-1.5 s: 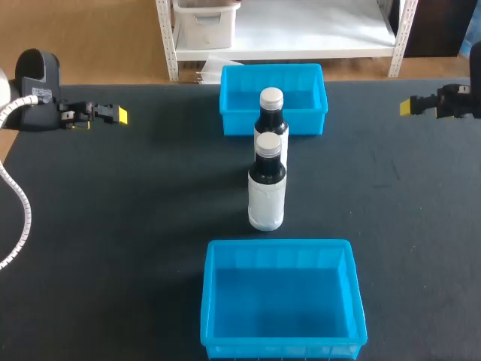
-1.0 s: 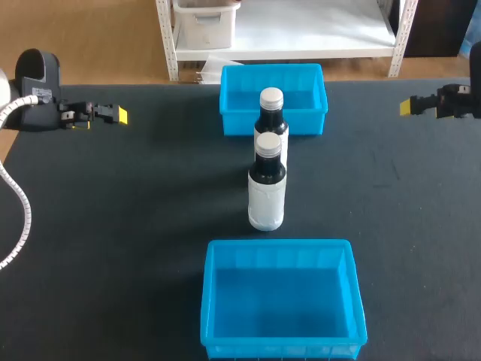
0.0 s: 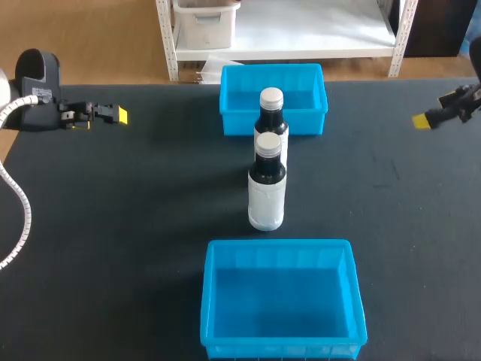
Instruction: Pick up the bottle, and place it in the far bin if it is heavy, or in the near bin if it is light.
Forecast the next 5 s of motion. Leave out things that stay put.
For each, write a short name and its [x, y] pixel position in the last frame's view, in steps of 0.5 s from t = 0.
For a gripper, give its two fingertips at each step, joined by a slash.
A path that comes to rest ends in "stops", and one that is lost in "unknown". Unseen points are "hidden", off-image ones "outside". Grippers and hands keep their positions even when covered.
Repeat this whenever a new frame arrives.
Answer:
dark bottle with white label and cap: [267, 186] [267, 186] [267, 186] [267, 186] [267, 186] [267, 186] [267, 186] [267, 186] [267, 186] [267, 188] [266, 172]
robot's right gripper: [416, 124]/[441, 105] [420, 123]/[431, 98] [394, 134]/[393, 102] [352, 157]/[347, 121] [315, 170]/[309, 134] [287, 176]/[281, 141] [271, 179]/[267, 145] [262, 180]/[259, 146] [261, 177]/[260, 152] [261, 173]/[260, 157] [258, 160]/[257, 143]

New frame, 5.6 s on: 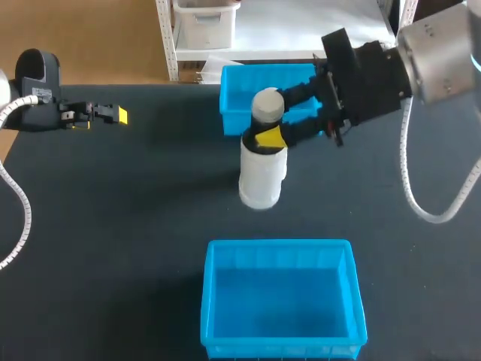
dark bottle with white label and cap: [263, 154] [255, 209] [250, 248] [247, 260] [247, 263] stops
robot's right gripper: [257, 138]/[254, 117] [248, 199]/[244, 176] [242, 241]/[237, 217] [240, 246]/[233, 223] [241, 250]/[234, 229] [240, 254]/[232, 230] [248, 262]/[233, 218] [293, 228]/[285, 188] [325, 182]/[322, 146] [314, 146]/[312, 114] [295, 127]/[292, 97]

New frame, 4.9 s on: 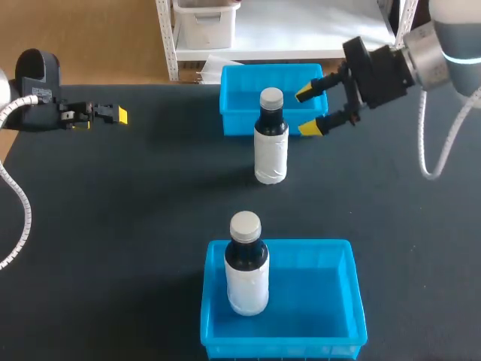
dark bottle with white label and cap: [271, 140] [271, 140] [271, 140] [271, 140] [271, 140] [280, 133] [300, 114] [319, 132] [321, 197] [318, 227] [316, 246]
robot's right gripper: [300, 129]/[297, 100] [280, 127]/[274, 98] [269, 131]/[264, 102] [266, 125]/[263, 107] [265, 123]/[263, 110] [270, 115]/[268, 102] [297, 94]/[292, 79] [318, 109]/[312, 91] [321, 181]/[313, 159] [321, 221]/[316, 198] [316, 239]/[310, 216]

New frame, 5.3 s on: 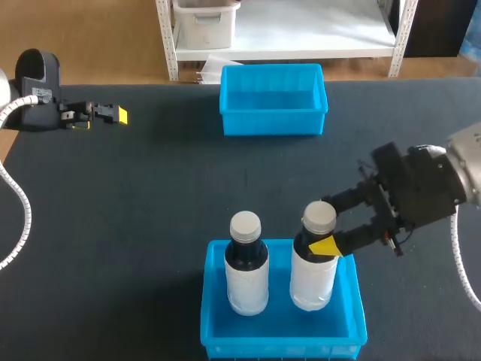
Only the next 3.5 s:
robot's right gripper: [311, 246]/[305, 223] [307, 249]/[301, 227] [308, 252]/[301, 230] [307, 254]/[300, 232] [310, 264]/[298, 224] [337, 244]/[328, 200] [369, 201]/[363, 158] [354, 170]/[350, 135]

